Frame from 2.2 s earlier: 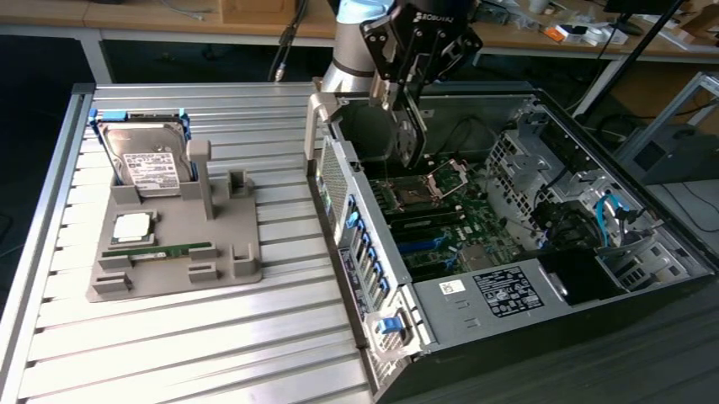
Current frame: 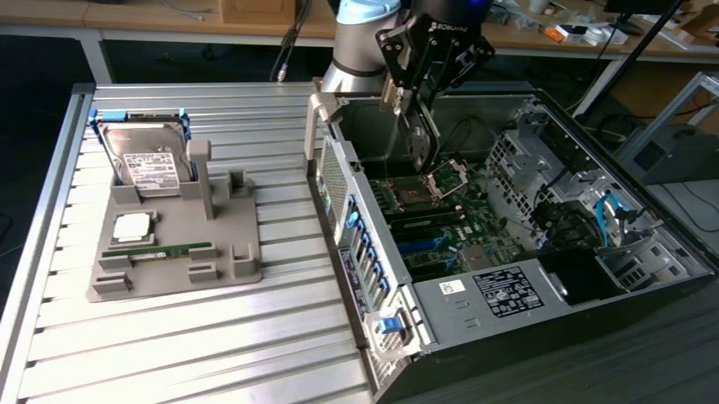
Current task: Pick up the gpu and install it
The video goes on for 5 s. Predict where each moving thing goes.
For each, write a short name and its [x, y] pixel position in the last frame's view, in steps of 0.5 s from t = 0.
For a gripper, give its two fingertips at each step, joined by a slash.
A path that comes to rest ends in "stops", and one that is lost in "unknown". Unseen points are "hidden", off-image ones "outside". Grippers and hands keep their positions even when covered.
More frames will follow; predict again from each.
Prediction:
graphics card with black fan: [415, 131] [417, 132] [419, 134] [421, 134] [423, 135] [425, 136] [426, 136] [428, 137] [429, 137] stops
gripper: [424, 111]/[412, 111] [427, 113]/[415, 113] [429, 114]/[416, 114] [430, 115]/[418, 115] [432, 116]/[420, 116] [433, 117]/[421, 118] [435, 119]/[423, 119] [436, 120]/[424, 120] stops

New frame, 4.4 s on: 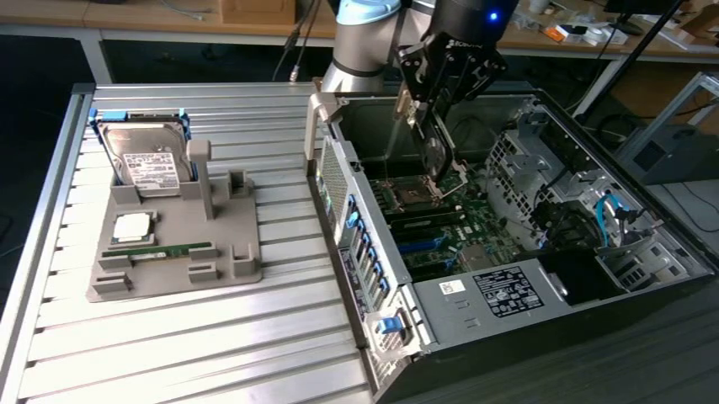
graphics card with black fan: [430, 138] [433, 139] [435, 140] [437, 141] [439, 143] [441, 144] [443, 145] [444, 146] [446, 147] stops
gripper: [439, 122]/[427, 122] [440, 123]/[428, 124] [442, 125]/[430, 125] [445, 126]/[433, 126] [447, 128]/[436, 128] [449, 129]/[437, 129] [451, 130]/[439, 130] [453, 131]/[441, 131] [454, 132]/[443, 132] stops

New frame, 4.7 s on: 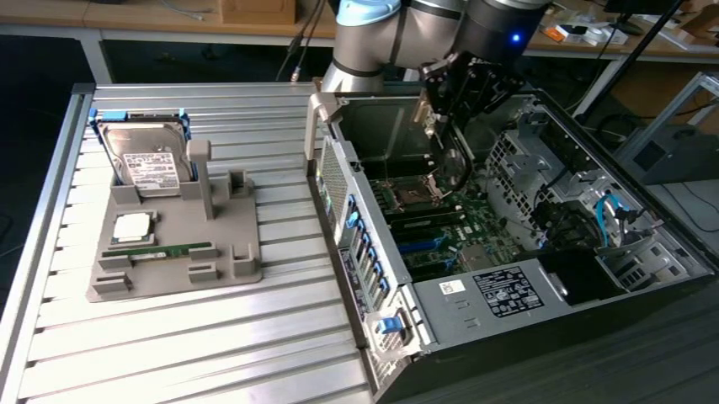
graphics card with black fan: [448, 148] [450, 148] [452, 149] [454, 149] [457, 149] [459, 149] [462, 149] stops
gripper: [458, 133]/[446, 133] [460, 134]/[448, 134] [462, 135]/[451, 135] [465, 135]/[454, 136] [467, 136]/[456, 137] [470, 137]/[459, 137] [473, 138]/[462, 138] [476, 139]/[465, 139] stops

